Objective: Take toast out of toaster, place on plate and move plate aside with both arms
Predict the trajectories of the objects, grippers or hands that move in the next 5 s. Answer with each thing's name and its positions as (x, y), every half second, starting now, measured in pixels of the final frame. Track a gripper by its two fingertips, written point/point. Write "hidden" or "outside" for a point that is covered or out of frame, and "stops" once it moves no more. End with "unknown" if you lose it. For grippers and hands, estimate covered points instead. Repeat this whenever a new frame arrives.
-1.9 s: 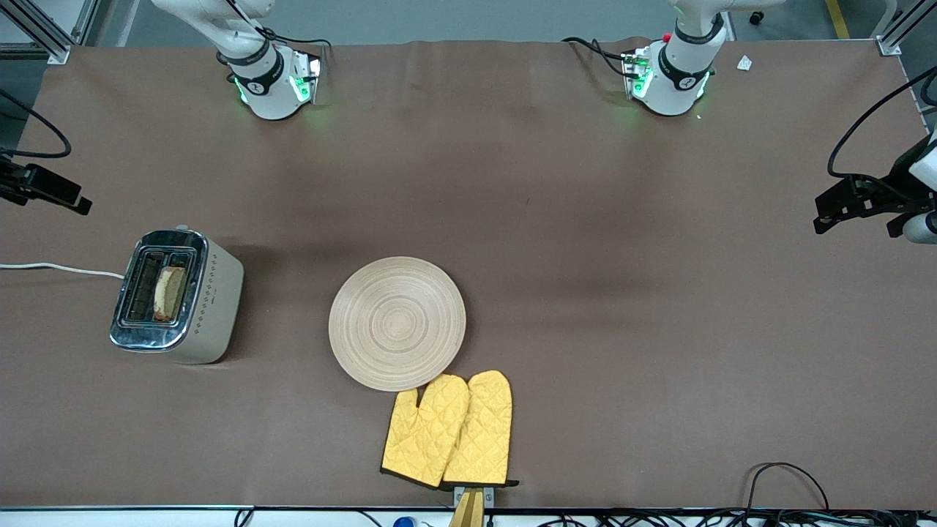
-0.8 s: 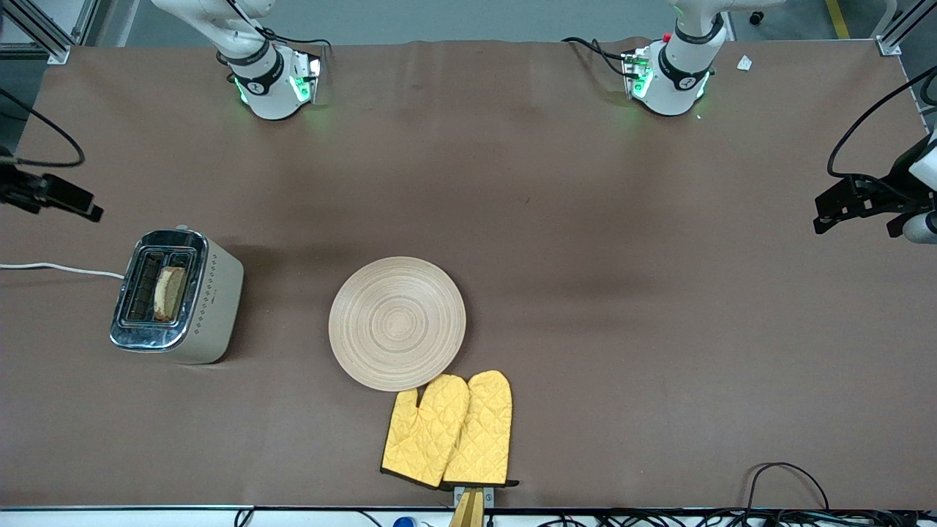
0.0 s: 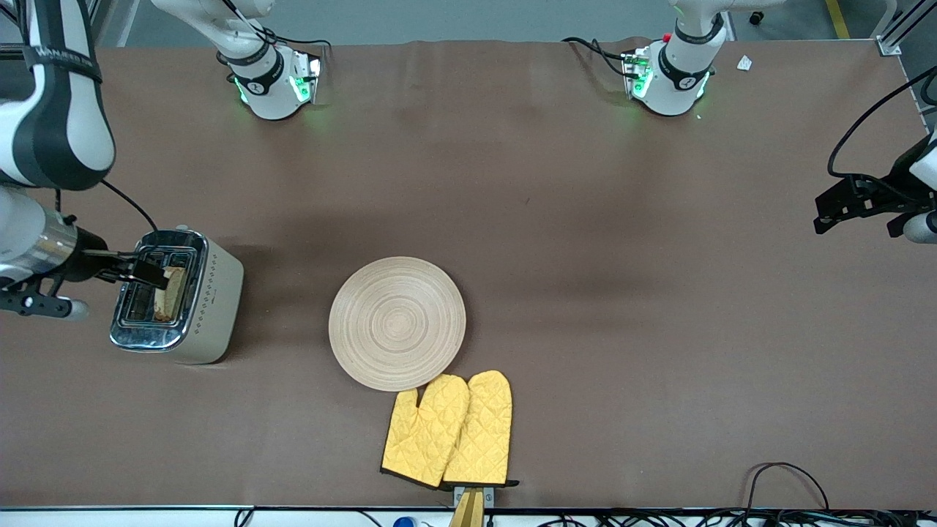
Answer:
slice of toast: (170, 293) (170, 293) (170, 293) (168, 292) (153, 278) (194, 274) (345, 301) (406, 317) (393, 323) (377, 326) (373, 326)
robot's left gripper: (820, 228)/(887, 231) (820, 228)/(887, 231) (820, 228)/(887, 231) (820, 228)/(888, 231) (820, 228)/(888, 231) (821, 228)/(889, 231) (822, 228)/(889, 231) (822, 228)/(889, 231) (821, 228)/(889, 231) (809, 229)/(873, 232) (714, 248)/(757, 256)
robot's right gripper: (116, 278)/(163, 284) (145, 294)/(187, 300) (152, 293)/(182, 297) (161, 295)/(165, 295) (111, 268)/(116, 269) (175, 264)/(179, 265) (340, 296)/(344, 297) (405, 315)/(408, 316) (367, 325)/(371, 326) (347, 322)/(352, 324) (318, 317)/(346, 326)

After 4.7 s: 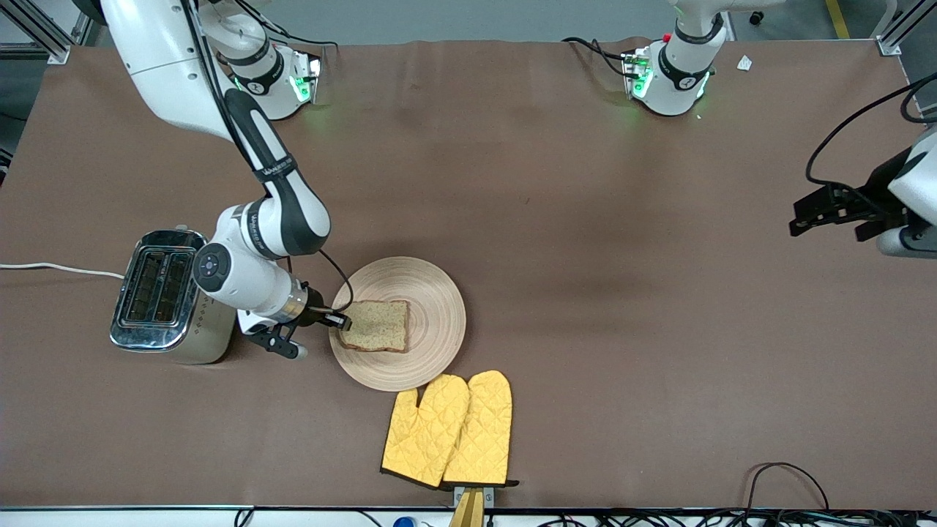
slice of toast: (373, 326) (373, 326) (373, 326) (373, 326) (373, 326) (370, 328) (368, 333) (414, 335) (516, 331) (603, 327) (637, 320)
round wooden plate: (397, 324) (397, 324) (397, 324) (397, 324) (397, 324) (393, 325) (391, 329) (438, 332) (541, 329) (629, 325) (662, 319)
robot's left gripper: (792, 231)/(851, 235) (667, 269)/(704, 275) (533, 323)/(559, 317) (467, 319)/(489, 314) (441, 321)/(465, 317) (437, 316)/(447, 315) (440, 319)/(443, 319) (460, 326)/(463, 326) (558, 321)/(559, 322) (693, 326)/(694, 327) (722, 316)/(722, 317)
robot's right gripper: (336, 321)/(348, 325) (310, 310)/(340, 319) (196, 292)/(241, 301) (87, 251)/(140, 259) (29, 223)/(86, 231) stops

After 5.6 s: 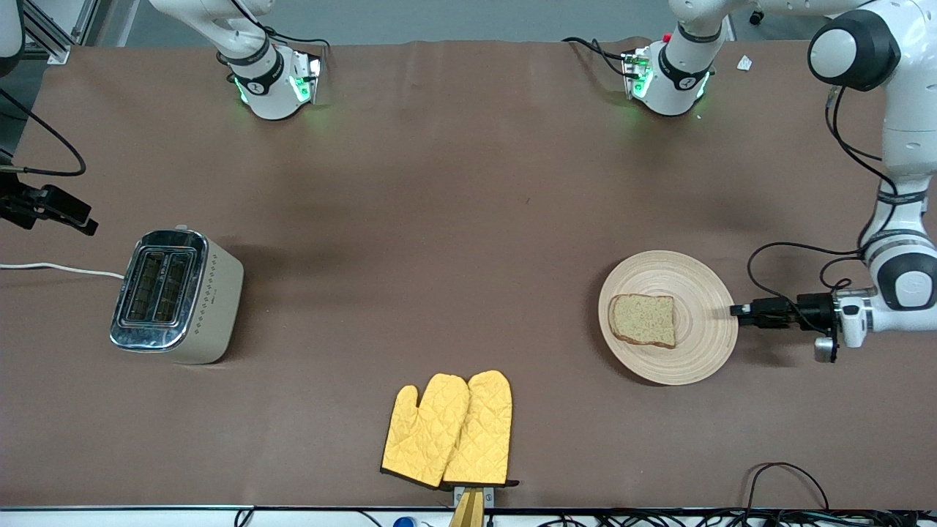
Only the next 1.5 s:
robot's left gripper: (732, 312)/(736, 320) (810, 314)/(837, 334) (794, 291)/(847, 312) (731, 234)/(793, 243)

